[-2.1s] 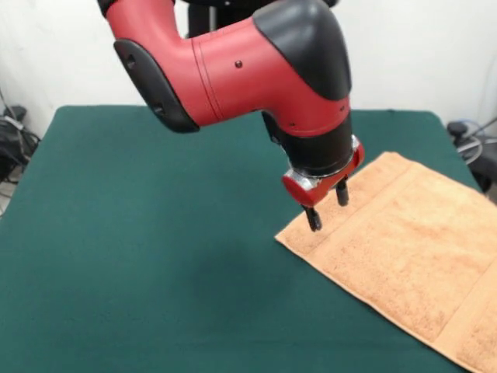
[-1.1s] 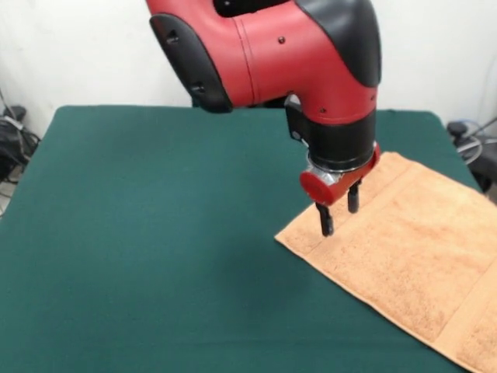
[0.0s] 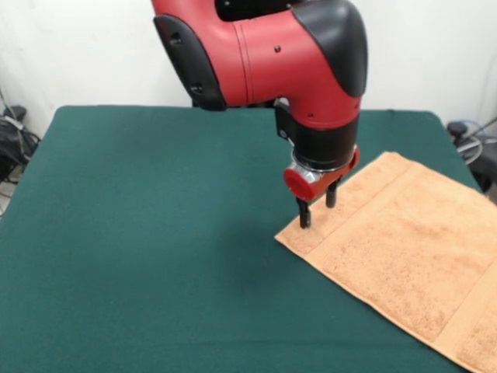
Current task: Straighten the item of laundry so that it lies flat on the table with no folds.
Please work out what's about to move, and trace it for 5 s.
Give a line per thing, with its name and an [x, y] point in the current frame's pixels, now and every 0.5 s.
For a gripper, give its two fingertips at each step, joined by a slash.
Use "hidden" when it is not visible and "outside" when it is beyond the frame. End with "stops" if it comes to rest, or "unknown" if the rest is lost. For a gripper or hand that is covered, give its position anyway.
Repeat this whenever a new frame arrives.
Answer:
gripper: [325, 206]/[308, 222] [324, 206]/[307, 221] [323, 207]/[307, 221] [324, 207]/[306, 221] [324, 208]/[306, 222] [322, 208]/[304, 222] [316, 208]/[298, 222] [294, 209]/[274, 222] [249, 204]/[228, 216] [245, 204]/[222, 215] [247, 205]/[224, 216]

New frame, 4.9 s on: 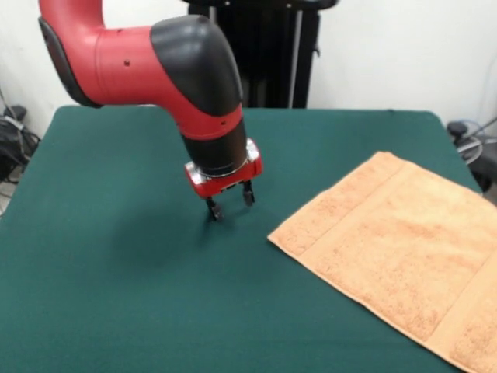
gripper: [246, 204]/[223, 216] [248, 205]/[224, 216] [248, 205]/[225, 217] [250, 205]/[227, 217] [251, 205]/[228, 217] [252, 205]/[229, 218] [253, 206]/[230, 218] [254, 206]/[231, 218] [257, 206]/[234, 219] stops

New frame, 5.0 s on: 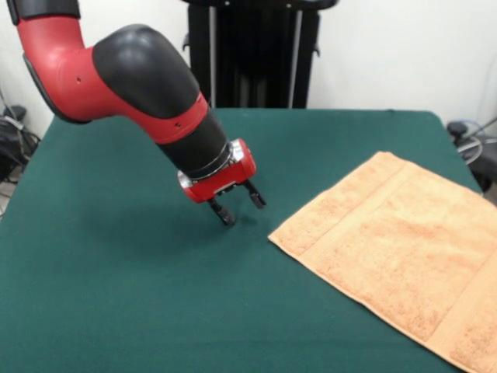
gripper: [259, 207]/[236, 220] [260, 208]/[237, 220] [263, 208]/[240, 221] [266, 209]/[243, 221] [267, 209]/[244, 222] [269, 209]/[245, 222] [275, 209]/[252, 222] [283, 210]/[260, 223] stops

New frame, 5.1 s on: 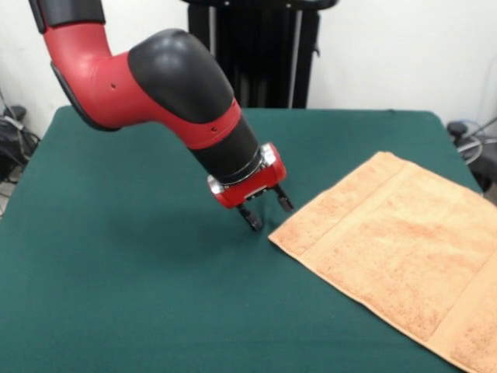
gripper: [287, 212]/[264, 225] [295, 213]/[271, 227] [297, 214]/[274, 228] [299, 214]/[276, 228] [310, 216]/[287, 230] [315, 217]/[292, 231] [315, 217]/[292, 231] [315, 217]/[292, 231] [310, 221]/[297, 229] [308, 227]/[308, 227] [308, 228]/[308, 228]

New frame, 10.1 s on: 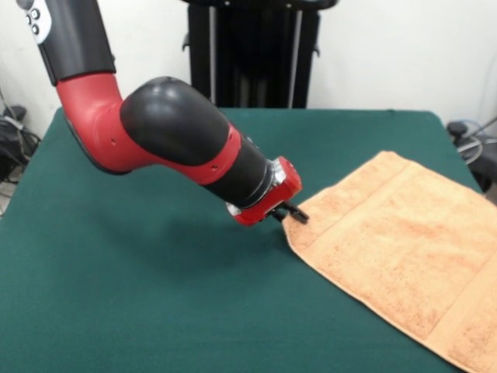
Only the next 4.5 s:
gripper: [303, 223]/[303, 223] [301, 221]/[301, 221] [300, 220]/[300, 220] [300, 220]/[300, 220] [299, 219]/[299, 219] [298, 219]/[298, 219] [298, 218]/[298, 218] [297, 217]/[297, 217] [295, 216]/[295, 216] [293, 215]/[293, 215]

